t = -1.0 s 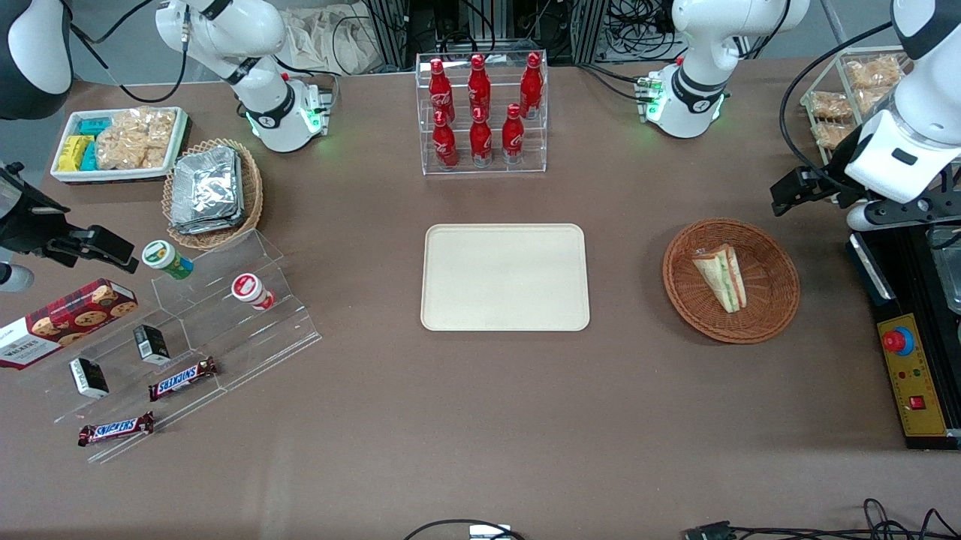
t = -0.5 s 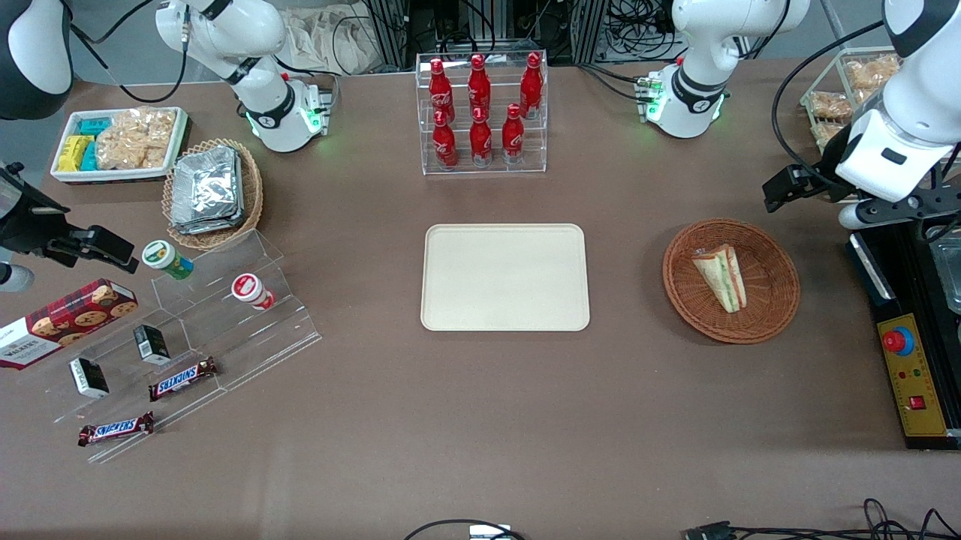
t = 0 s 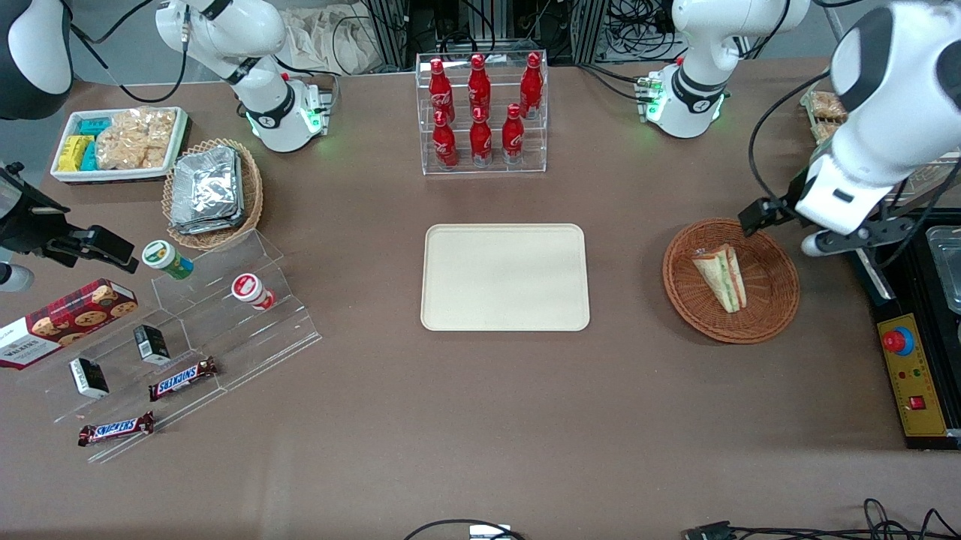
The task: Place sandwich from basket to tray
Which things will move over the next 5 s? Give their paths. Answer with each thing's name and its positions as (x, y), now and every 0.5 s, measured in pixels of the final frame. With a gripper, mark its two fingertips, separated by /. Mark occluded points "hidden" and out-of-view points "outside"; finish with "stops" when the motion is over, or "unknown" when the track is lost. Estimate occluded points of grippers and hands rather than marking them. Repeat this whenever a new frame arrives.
wrapped triangular sandwich: (722, 278) (722, 278) (722, 278) (722, 278) (730, 277) (767, 257) (790, 231) (693, 234) (590, 248) (572, 276) (563, 291)
gripper: (746, 232)/(799, 222) (719, 263)/(759, 253) (708, 271)/(746, 261) (707, 273)/(741, 263) (719, 272)/(732, 269) (770, 248)/(777, 246) (817, 218)/(826, 216) (668, 209)/(677, 207) (569, 231)/(577, 229) (553, 265)/(559, 264) (549, 272)/(556, 272)

